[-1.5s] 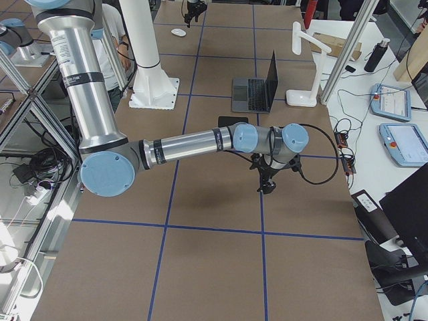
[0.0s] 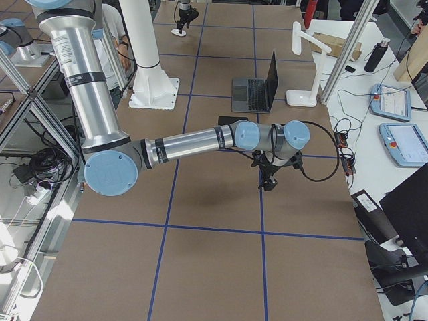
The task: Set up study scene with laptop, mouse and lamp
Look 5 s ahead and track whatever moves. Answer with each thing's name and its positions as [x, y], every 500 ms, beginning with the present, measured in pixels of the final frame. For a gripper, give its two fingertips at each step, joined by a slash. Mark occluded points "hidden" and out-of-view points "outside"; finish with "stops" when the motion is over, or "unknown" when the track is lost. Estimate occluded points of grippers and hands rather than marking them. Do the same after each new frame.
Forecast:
white computer mouse: [179, 32] [179, 32] [179, 32] [179, 32] [179, 32] [179, 33] [179, 35] [179, 38] [179, 40] [181, 43] [184, 46]
robot's left gripper: [186, 30]/[179, 35] [185, 29]/[178, 34] [183, 29]/[177, 34] [182, 30]/[176, 35] [181, 31]/[175, 36] [180, 33]/[176, 36] [180, 33]/[175, 36] [180, 35]/[176, 38] [180, 41]/[177, 43] [182, 44]/[179, 47] [187, 48]/[183, 50]

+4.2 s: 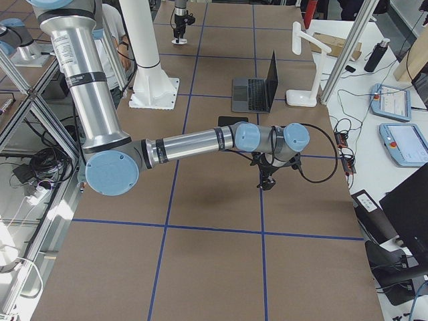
white computer mouse: [179, 41] [182, 44] [185, 47] [188, 53] [190, 59] [193, 67] [199, 83] [206, 90] [214, 97] [223, 109] [232, 120]
robot's left gripper: [181, 42]/[177, 45] [184, 46]/[180, 48] [188, 49]/[184, 51] [191, 55]/[187, 56] [193, 61]/[190, 63] [194, 72]/[191, 74] [200, 84]/[197, 86] [208, 90]/[206, 92] [215, 98]/[213, 101] [226, 110]/[225, 115] [232, 119]/[232, 125]

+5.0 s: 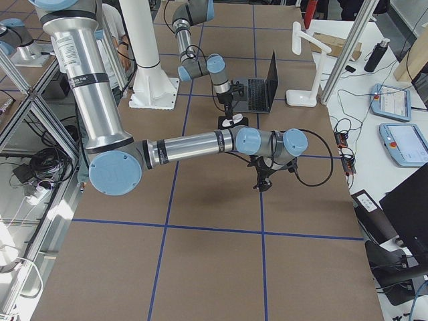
robot's left gripper: [232, 119]/[232, 125] [234, 121]/[235, 128] [234, 121]/[235, 128] [233, 121]/[234, 127] [233, 120]/[234, 127] [232, 120]/[233, 128] [231, 118]/[232, 129] [236, 113]/[238, 123] [245, 96]/[246, 106] [251, 72]/[251, 80] [253, 46]/[251, 52]
robot's right gripper: [249, 167]/[255, 187] [249, 166]/[254, 186] [249, 166]/[254, 186] [249, 165]/[254, 185] [249, 166]/[254, 186] [249, 167]/[253, 187] [250, 165]/[255, 186] [252, 163]/[258, 183] [255, 162]/[261, 182] [259, 165]/[265, 185] [261, 168]/[268, 187]

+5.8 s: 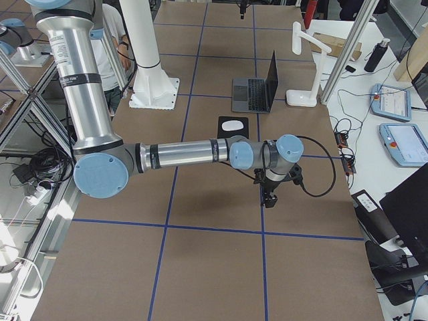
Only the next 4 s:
robot's left gripper: [243, 15]/[241, 21] [241, 11]/[240, 17] [243, 6]/[241, 13] [243, 1]/[242, 7] outside/[243, 3] stops
robot's right gripper: [256, 183]/[263, 203] [247, 199]/[252, 220] [252, 196]/[257, 216] [253, 193]/[258, 214] [252, 193]/[256, 213] stops

